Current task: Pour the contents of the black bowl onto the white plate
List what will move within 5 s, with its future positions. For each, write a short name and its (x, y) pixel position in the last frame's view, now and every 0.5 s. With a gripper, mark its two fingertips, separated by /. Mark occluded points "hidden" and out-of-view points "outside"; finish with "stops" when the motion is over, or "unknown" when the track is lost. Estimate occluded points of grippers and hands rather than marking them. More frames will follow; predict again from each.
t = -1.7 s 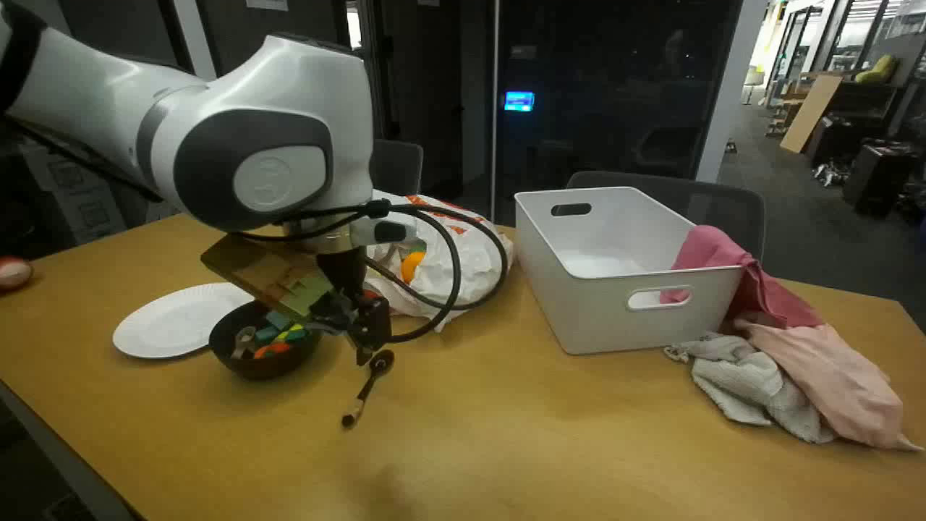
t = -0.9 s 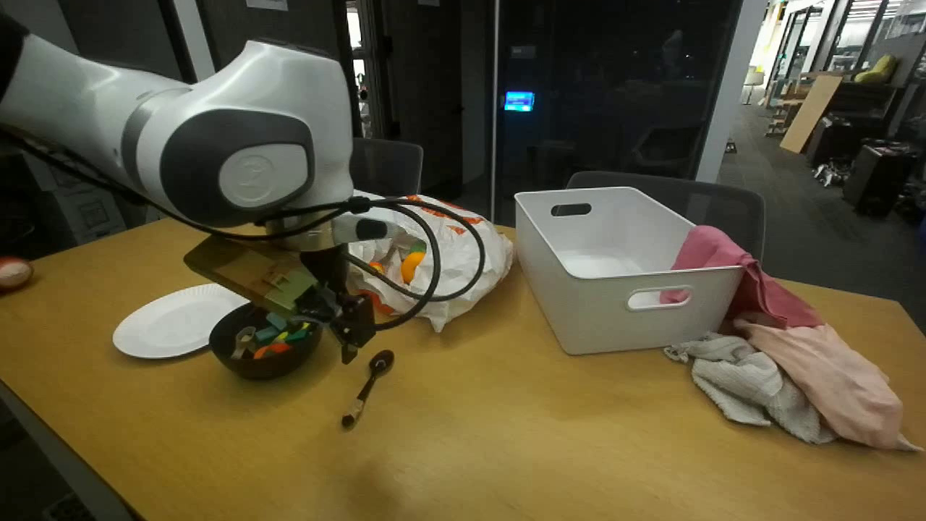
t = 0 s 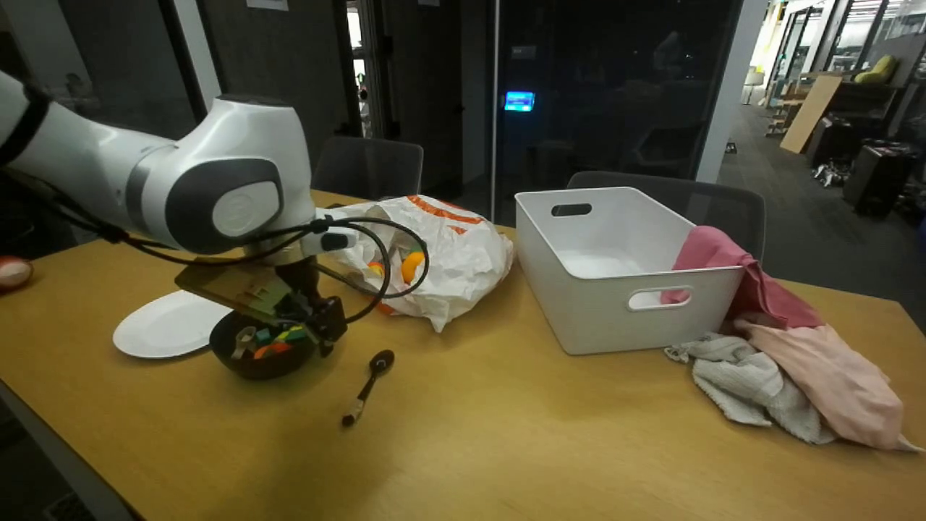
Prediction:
black bowl: (266, 339) (266, 339) (262, 339) (257, 335) (245, 322) (232, 311) (213, 308) (217, 280) (215, 280) (201, 276) (200, 275)
red toy fruit: (265, 356) (265, 356) hidden hidden hidden hidden hidden hidden hidden (171, 299) (174, 301)
green block: (265, 337) (265, 337) (261, 338) (255, 337) (233, 329) (216, 323) hidden hidden hidden (183, 283) (182, 285)
green block: (281, 320) hidden hidden (267, 319) (253, 306) (236, 295) (210, 292) hidden hidden hidden hidden
gripper: (327, 354)/(280, 337) (328, 360)/(294, 348) (310, 358)/(303, 355) (308, 342)/(303, 341) (299, 321)/(295, 320) (281, 300)/(277, 300) (257, 287)/(252, 288) (252, 250)/(248, 252) (246, 252)/(243, 255) (218, 239)/(216, 242) (236, 247)/(234, 251)

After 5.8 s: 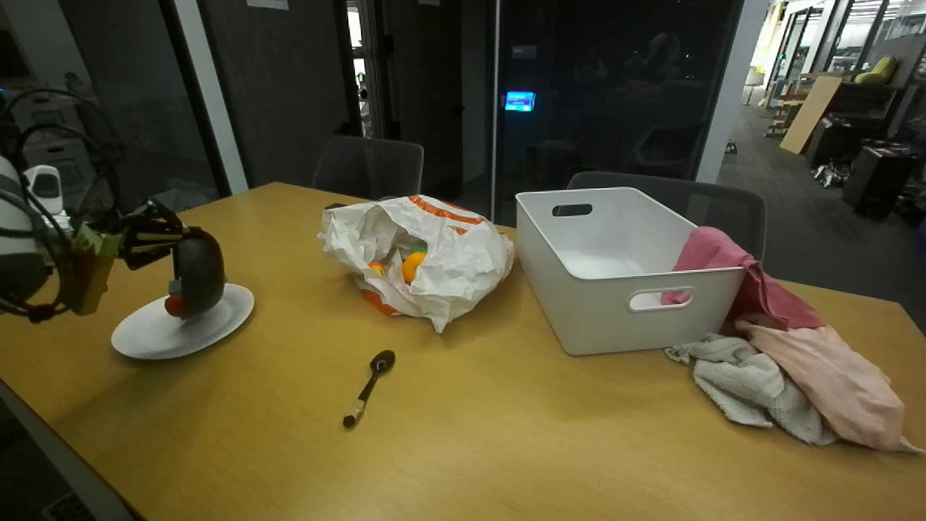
black bowl: (198, 272) (191, 256) (205, 262) (193, 255) (183, 244) (193, 254) (178, 233) (204, 239) (272, 221) (314, 240) (284, 293)
red toy fruit: (178, 305) (140, 321) stops
green block: (179, 289) (150, 334) (155, 343) stops
yellow toy piece: hidden (172, 307) (184, 334) stops
tan wooden block: hidden (174, 282) (191, 317) stops
gripper: (199, 232)/(198, 236) (175, 205)/(175, 209) (195, 221)/(195, 225) (179, 213)/(179, 217) (163, 204)/(164, 208) (176, 215)/(177, 218) (143, 191)/(144, 195) (177, 203)/(178, 206) (259, 179)/(259, 183) (326, 198)/(324, 201) (317, 258)/(313, 261)

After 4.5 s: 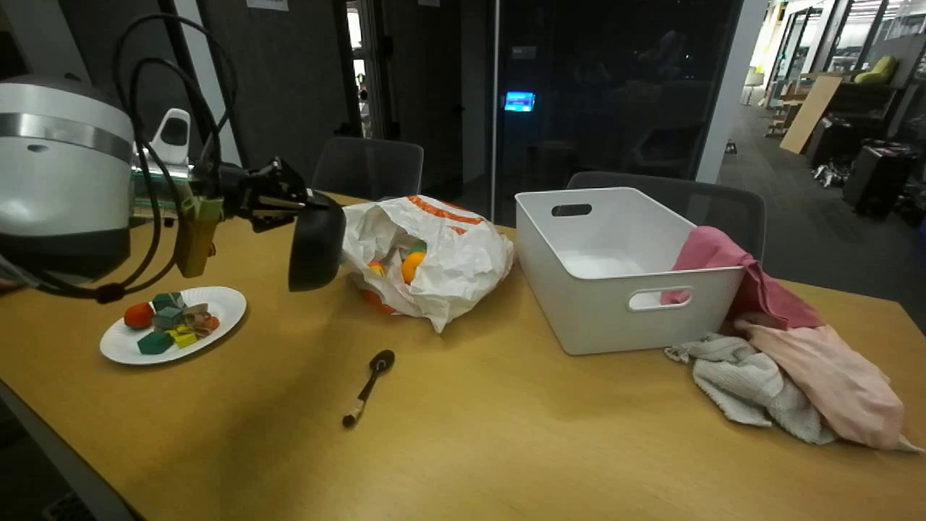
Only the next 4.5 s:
black bowl: (317, 242) (281, 297) (232, 336) (181, 342) (201, 334) (224, 331) (235, 335) (247, 338) stops
gripper: (327, 203)/(325, 206) (316, 262)/(312, 265) (286, 318)/(282, 319) (247, 331)/(242, 330) (273, 329)/(267, 329) (290, 325)/(285, 324) (305, 332)/(300, 332) (316, 332)/(285, 332) (321, 320)/(267, 324) (272, 323)/(212, 329)

